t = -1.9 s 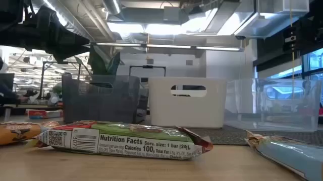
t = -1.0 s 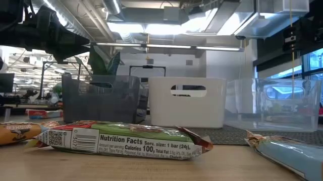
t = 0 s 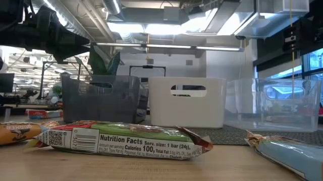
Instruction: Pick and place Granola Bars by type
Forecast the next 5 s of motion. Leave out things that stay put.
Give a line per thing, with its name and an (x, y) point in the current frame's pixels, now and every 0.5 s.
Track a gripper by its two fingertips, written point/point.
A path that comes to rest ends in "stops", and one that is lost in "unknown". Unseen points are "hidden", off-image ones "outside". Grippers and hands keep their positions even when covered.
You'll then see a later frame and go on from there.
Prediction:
robot's right gripper: outside/(301, 23) (321, 5)/(286, 19) (265, 22)/(257, 33) (256, 7)/(254, 16) (266, 49)/(271, 54) (264, 80)/(268, 82) (277, 93)/(270, 94) (285, 109)/(275, 110) (293, 116)/(281, 116) (268, 116)/(260, 113) (275, 125)/(266, 122)

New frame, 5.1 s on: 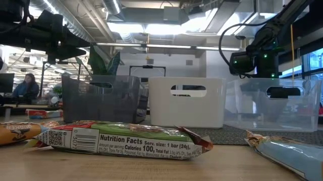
light blue granola bar: (282, 119) (280, 119) (272, 104) (251, 55) (254, 78) (256, 101) (259, 113) (262, 119) stops
robot's left gripper: (87, 53)/(90, 46) (87, 53)/(90, 46) (87, 53)/(90, 46) (87, 53)/(90, 46) (87, 53)/(90, 46) (87, 53)/(90, 46) (87, 53)/(91, 46) (87, 54)/(91, 46) (87, 55)/(91, 45) (82, 58)/(91, 53) (53, 72)/(69, 71)
robot's right gripper: (275, 124)/(267, 122) (273, 123)/(269, 122) (260, 101)/(258, 100) (238, 54)/(241, 57) (239, 64)/(244, 67) (237, 102)/(243, 102) (235, 110)/(243, 110) (231, 61)/(237, 68) (238, 31)/(242, 39) (240, 32)/(244, 39) (239, 33)/(243, 39)

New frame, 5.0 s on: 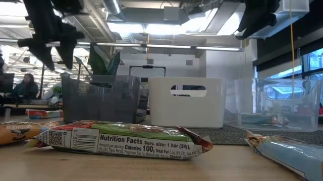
red and blue granola bar: (45, 114) (45, 114) (45, 114) (45, 114) (45, 114) (47, 114) (47, 109) (75, 71) (102, 58) (103, 81) (104, 88)
robot's left gripper: (53, 72)/(69, 71) (45, 91)/(65, 94) (41, 102)/(61, 108) (35, 115)/(56, 121) (41, 115)/(60, 118) (47, 116)/(58, 117) (46, 114)/(55, 116) (79, 76)/(86, 72) (109, 55)/(115, 50) (110, 87)/(117, 83) (120, 90)/(127, 85)

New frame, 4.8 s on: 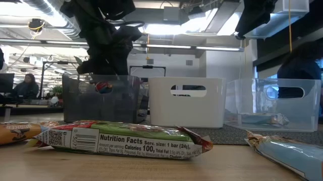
red and blue granola bar: (104, 88) (104, 88) (109, 103) (113, 115) stops
robot's left gripper: (120, 89)/(127, 85) (120, 90)/(127, 85) (119, 90)/(128, 85) (125, 59)/(131, 49) (121, 40)/(121, 29) (117, 42)/(113, 33) stops
robot's right gripper: (236, 33)/(239, 37) (234, 31)/(237, 36) (235, 31)/(237, 36) (227, 24)/(231, 31) (239, 41)/(250, 48) (302, 42)/outside outside outside outside outside outside

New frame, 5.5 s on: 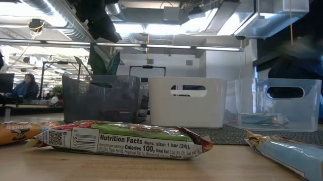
greyish granola bar: (302, 49) (243, 62) (183, 76) hidden hidden hidden hidden hidden hidden hidden hidden
robot's left gripper: (117, 42)/(115, 32) (113, 39)/(111, 25) (109, 38)/(107, 24) (107, 38)/(105, 24) (98, 45)/(96, 31) (99, 45)/(97, 30) (72, 58)/(62, 35) (7, 80)/outside outside outside outside
robot's right gripper: (304, 46)/(314, 50) (202, 51)/(208, 53) (168, 73)/(173, 75) (171, 101)/(176, 102) (170, 102)/(177, 104) (183, 68)/(188, 74) (194, 44)/(199, 49) stops

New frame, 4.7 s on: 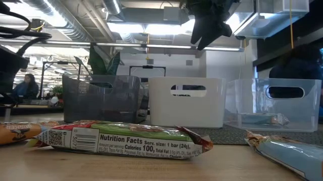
red and green granola bar: hidden hidden hidden hidden (99, 24) (123, 48) (123, 78) (122, 89) (121, 102) (122, 111) (122, 111)
robot's left gripper: outside outside outside (8, 66)/outside (117, 18)/(119, 12) (131, 47)/(134, 43) (130, 79)/(133, 77) (127, 81)/(131, 79) (125, 83)/(132, 79) (127, 81)/(136, 75) (140, 72)/(149, 62)
robot's right gripper: (194, 45)/(200, 51) (194, 45)/(200, 51) (194, 45)/(199, 50) (194, 45)/(199, 50) (209, 44)/(215, 51) (221, 37)/(227, 45) (243, 19)/(252, 31) outside/(303, 6) outside outside outside

